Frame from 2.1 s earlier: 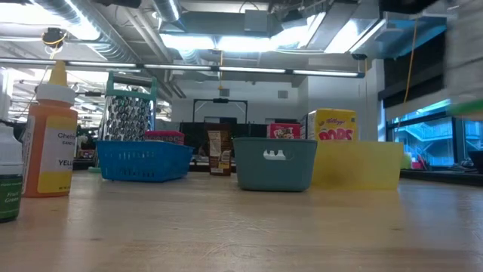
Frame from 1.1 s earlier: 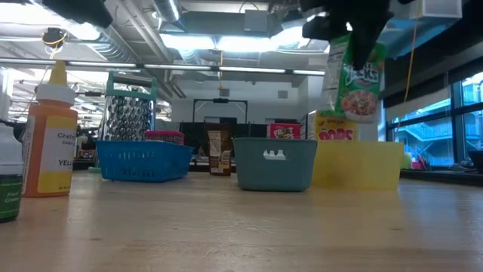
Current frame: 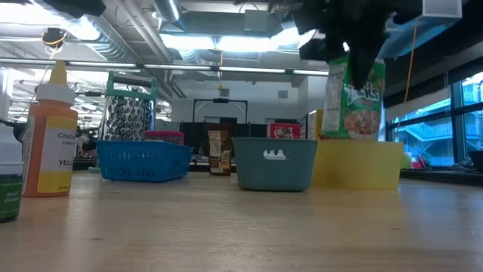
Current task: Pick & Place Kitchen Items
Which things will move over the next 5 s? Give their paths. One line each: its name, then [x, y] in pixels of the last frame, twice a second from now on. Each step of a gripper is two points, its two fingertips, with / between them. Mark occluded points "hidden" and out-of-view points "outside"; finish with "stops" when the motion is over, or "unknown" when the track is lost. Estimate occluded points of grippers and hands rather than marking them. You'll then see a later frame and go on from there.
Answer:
green Apple Jacks cereal box: [352, 99] [346, 120] [348, 136] [340, 139] [341, 140] [341, 142] stops
yellow Pops cereal box: [331, 146] [329, 146] [329, 146] [324, 146] stops
robot's right gripper: [356, 89]/[343, 93] [348, 109]/[336, 111] [352, 125]/[339, 127] [341, 127]/[329, 129] [342, 126]/[331, 129] [342, 125]/[332, 129] [344, 124]/[331, 129] [347, 119]/[335, 126] [335, 88]/[324, 97] [327, 51]/[316, 62] outside

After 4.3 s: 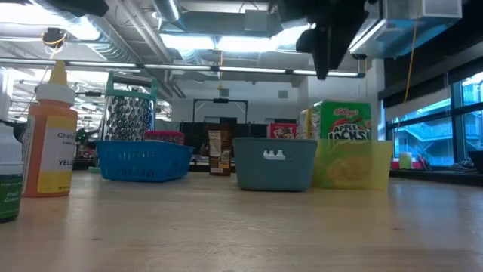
robot's left gripper: [102, 15]/outside [96, 13]/outside outside outside outside outside outside outside outside outside outside
robot's right gripper: [333, 71]/[321, 80] [293, 16]/[290, 27] outside outside outside outside outside outside outside outside outside

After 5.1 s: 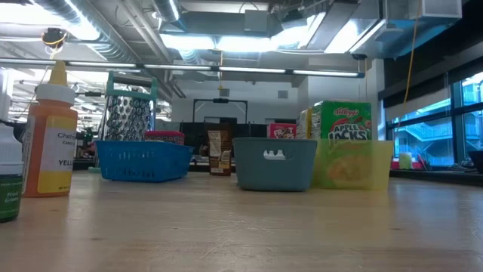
robot's right gripper: outside outside outside outside outside outside [421, 19]/[405, 28] [366, 23]/[358, 30] outside outside outside

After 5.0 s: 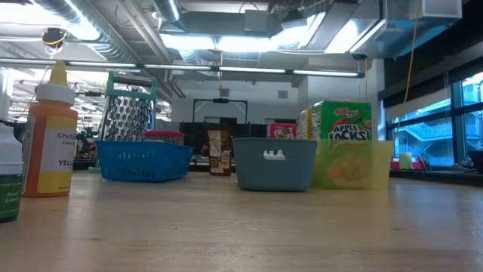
small green bottle with white cap: [4, 175] [4, 175] [4, 175] [4, 175] [4, 175] [4, 175] [7, 175] [14, 175] stops
robot's left gripper: outside [1, 165]/outside [14, 177]/outside [28, 182]/outside [34, 194]/outside [47, 195]/[6, 222] [44, 202]/[15, 222] [52, 204]/[32, 218] [52, 206]/[38, 216] [50, 208]/[40, 216] [40, 212]/[27, 219]

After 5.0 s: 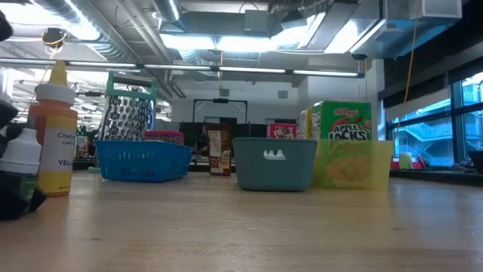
small green bottle with white cap: [17, 174] [19, 171] [9, 148] [14, 88] [17, 52] hidden hidden hidden hidden hidden hidden
robot's left gripper: [40, 212]/[27, 219] [45, 207]/[31, 213] [33, 191]/[16, 195] [36, 149]/[14, 150] [84, 59]/[71, 57] [169, 16]/[164, 9] outside outside outside outside outside

